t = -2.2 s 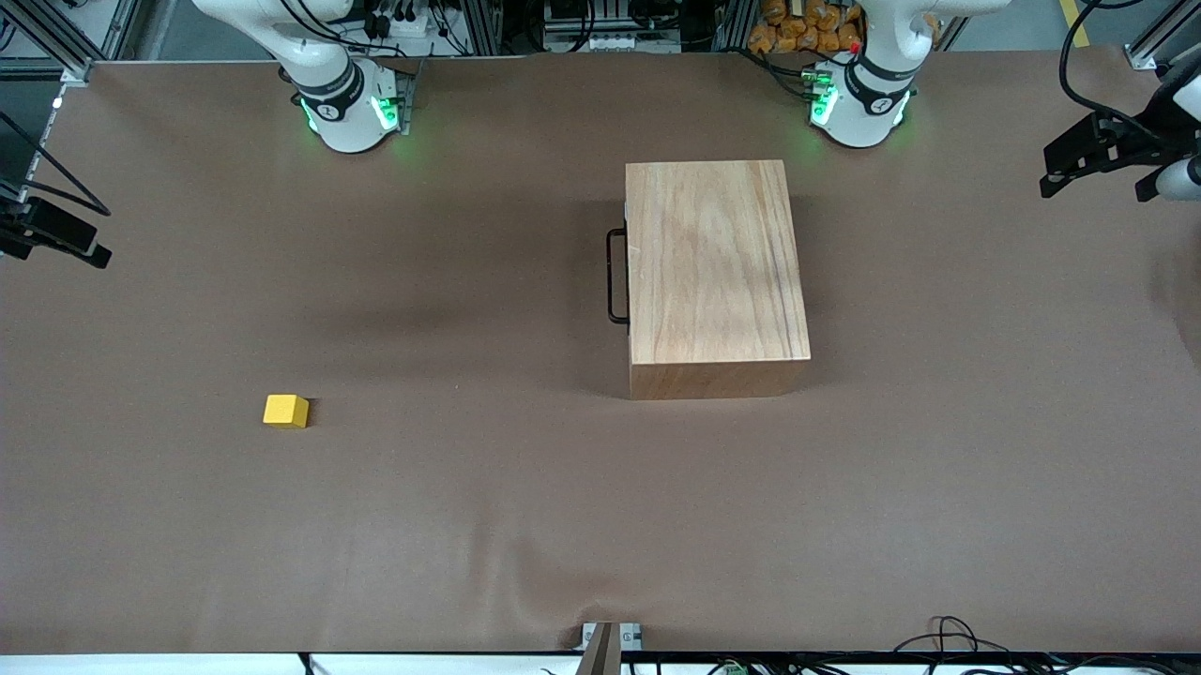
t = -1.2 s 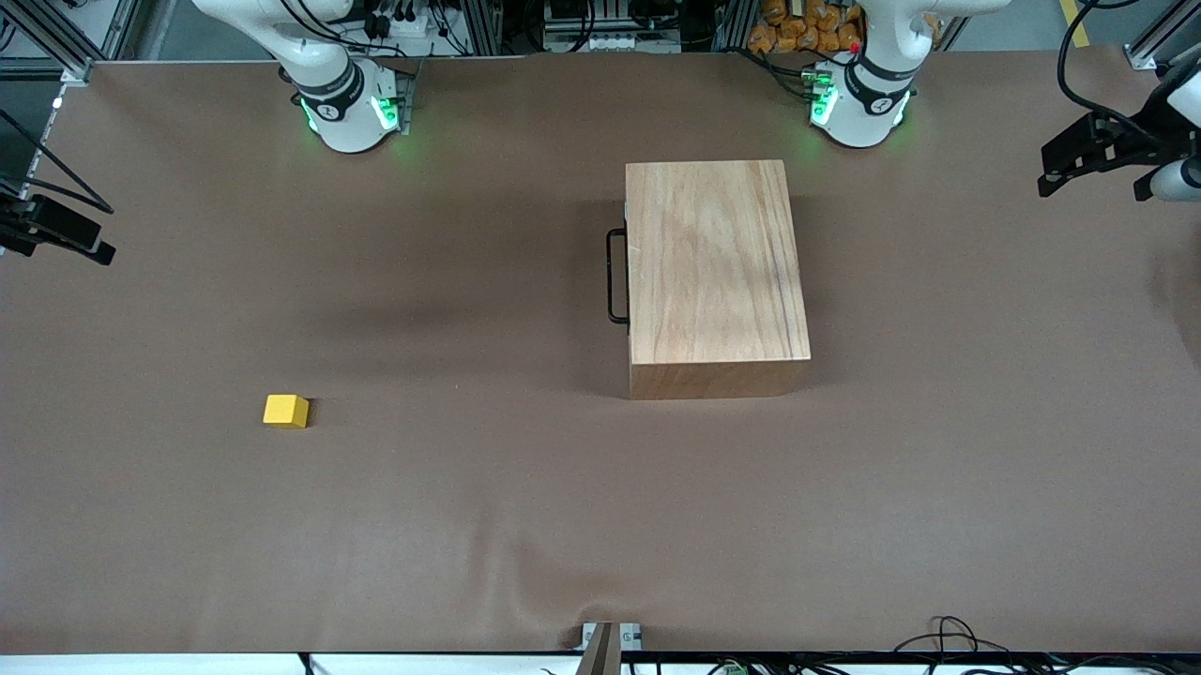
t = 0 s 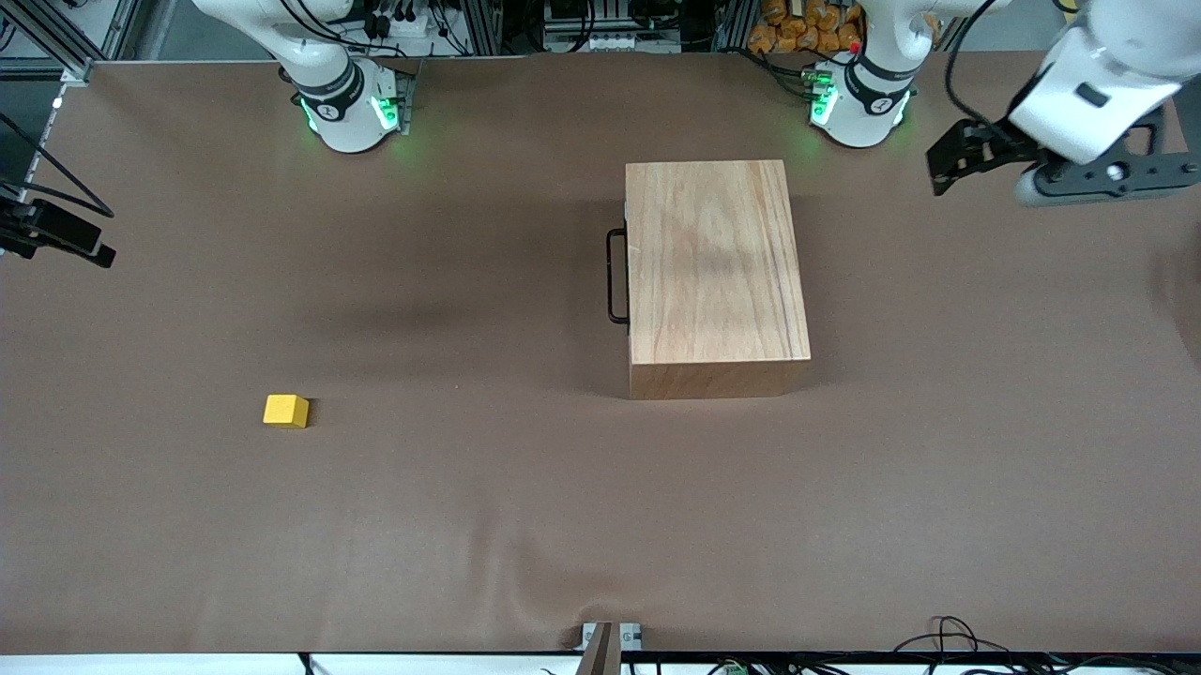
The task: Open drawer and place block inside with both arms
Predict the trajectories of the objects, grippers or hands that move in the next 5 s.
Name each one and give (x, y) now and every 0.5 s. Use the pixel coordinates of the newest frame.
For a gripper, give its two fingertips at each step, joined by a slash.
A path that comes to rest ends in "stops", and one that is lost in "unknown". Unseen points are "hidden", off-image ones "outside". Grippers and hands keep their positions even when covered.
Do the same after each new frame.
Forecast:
robot's left gripper: (943, 188)/(1026, 182) (819, 223)/(896, 212) (729, 247)/(803, 235) (643, 277)/(710, 261) (596, 285)/(658, 268) (571, 276)/(630, 261) (556, 276)/(611, 263) (548, 278)/(600, 267) (553, 267)/(604, 259) (559, 272)/(609, 265) (563, 275)/(611, 269)
robot's right gripper: (38, 252)/(110, 260) (44, 257)/(115, 265) (88, 277)/(155, 283) (180, 332)/(240, 336) (216, 390)/(272, 394) (226, 389)/(279, 393) (239, 390)/(290, 395) (239, 407)/(290, 400) (252, 409)/(301, 407) (261, 416)/(308, 416) (275, 413)/(303, 413)

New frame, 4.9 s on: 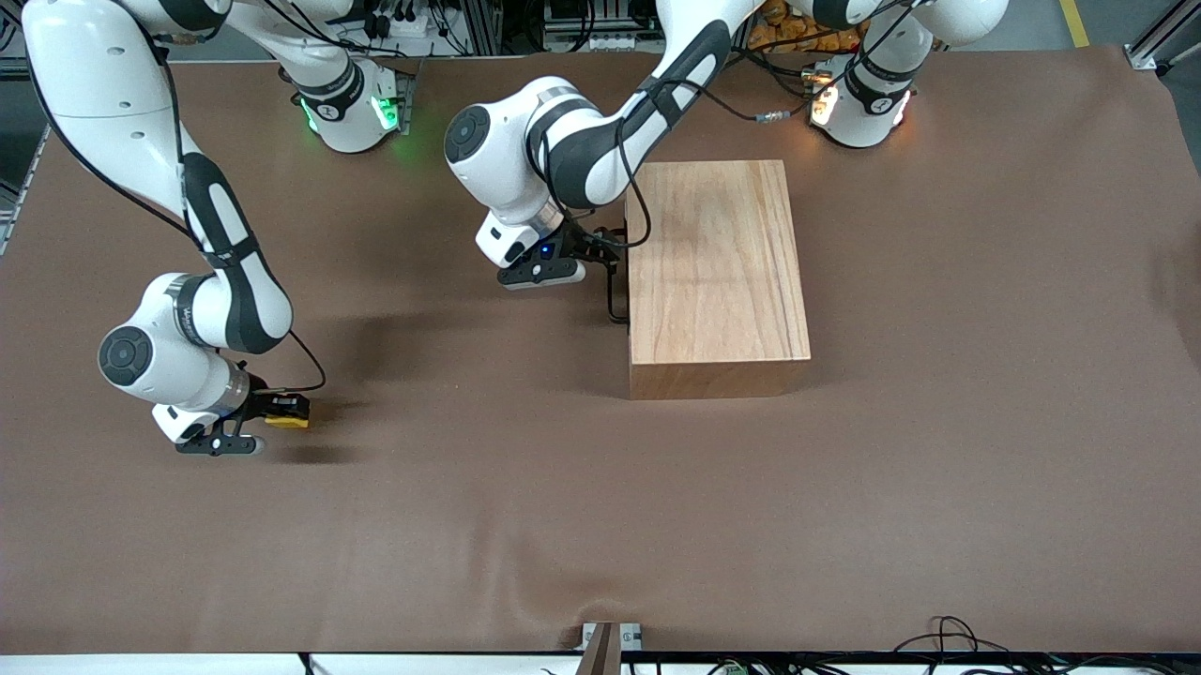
yellow block: (285, 411) (287, 403) (258, 382) (214, 353) (165, 325) (143, 301) (136, 295) (129, 285) (125, 280) (131, 282) (139, 282)
wooden drawer with black handle: (702, 279) (702, 279) (697, 279) (688, 279) (678, 279) (667, 279) (653, 279) (644, 279) (636, 279) (630, 279) (625, 279)
robot's left gripper: (562, 274)/(610, 268) (564, 277)/(612, 271) (556, 279)/(604, 273) (543, 279)/(592, 275) (533, 279)/(583, 276) (523, 275)/(573, 274) (507, 274)/(558, 274) (498, 273)/(550, 275) (490, 270)/(541, 273) (484, 268)/(535, 273) (461, 256)/(513, 264)
robot's right gripper: (272, 414)/(305, 414) (274, 404)/(302, 404) (246, 384)/(276, 382) (186, 350)/(217, 345) (156, 330)/(186, 323) (129, 308)/(159, 300) (127, 305)/(156, 297) (128, 297)/(157, 289) (113, 286)/(140, 277) (121, 291)/(149, 281) (127, 292)/(156, 279)

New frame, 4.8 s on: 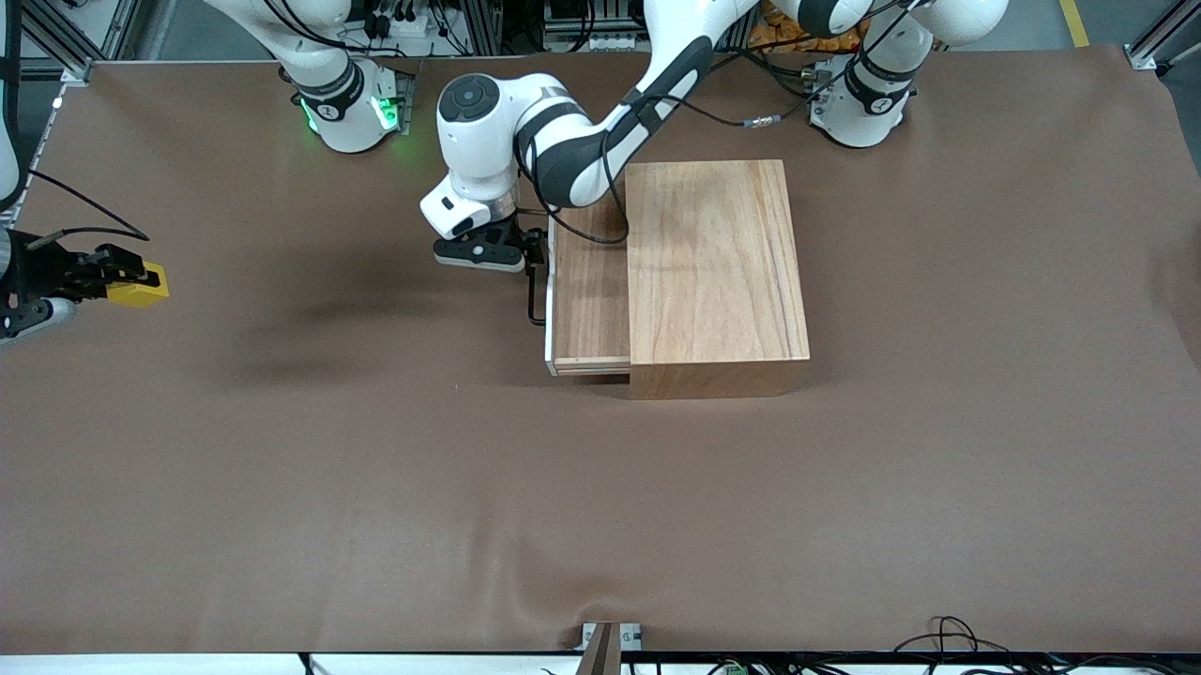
yellow block: (139, 283) (141, 280) (172, 275) (283, 268) (416, 260) (527, 248) (569, 261) (597, 270) stops
robot's left gripper: (471, 263)/(523, 269) (455, 258)/(513, 266) (557, 276)/(629, 269) (735, 309)/(809, 285) (949, 318)/(1028, 296) (1071, 286)/(1153, 269) (1108, 250)/(1190, 236) (1153, 241)/outside (1167, 233)/outside (1163, 227)/outside (1120, 224)/outside
robot's right gripper: (128, 293)/(157, 280) (129, 289)/(158, 277) (158, 282)/(188, 273) (266, 273)/(298, 267) (395, 261)/(430, 255) (510, 245)/(544, 242) (565, 263)/(598, 259) (584, 269)/(615, 265) (588, 273)/(619, 269) (567, 274)/(619, 269) (561, 257)/(618, 253)

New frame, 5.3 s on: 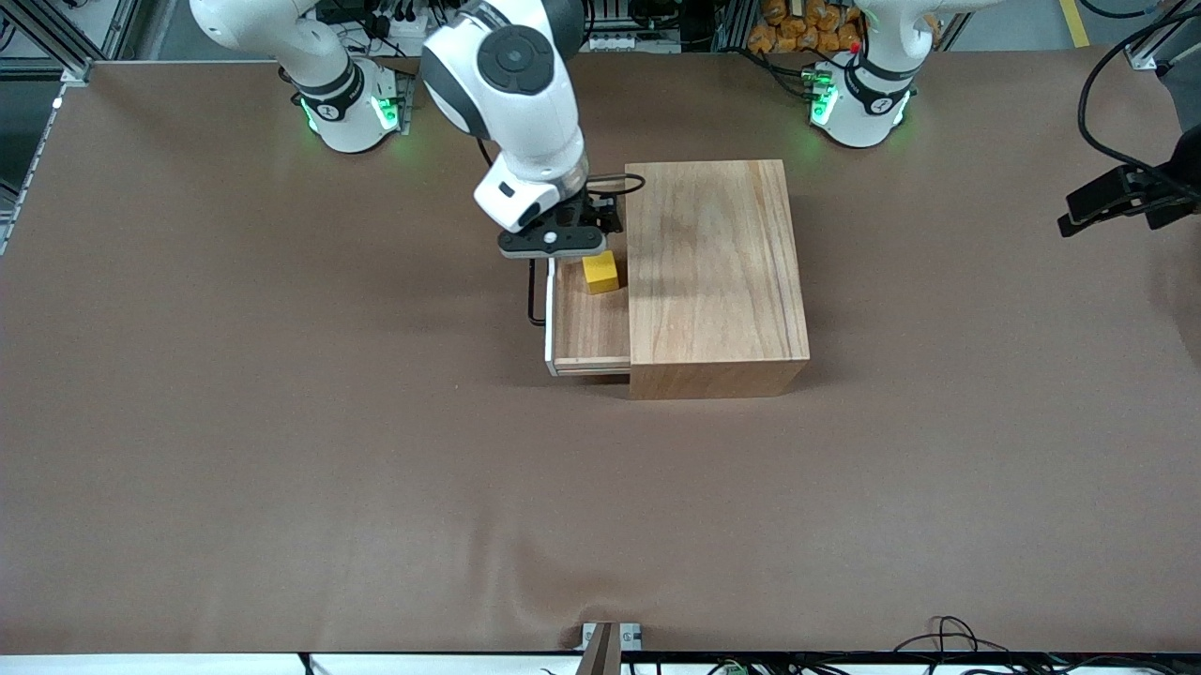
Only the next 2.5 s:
robot's left gripper: (1067, 229)/(1148, 221) (1030, 228)/(1110, 219) (1020, 215)/(1100, 206) stops
robot's right gripper: (544, 242)/(604, 240) (456, 273)/(519, 275) (331, 292)/(395, 294) (219, 276)/(286, 276) (131, 247)/(202, 241) (105, 215)/(177, 211)

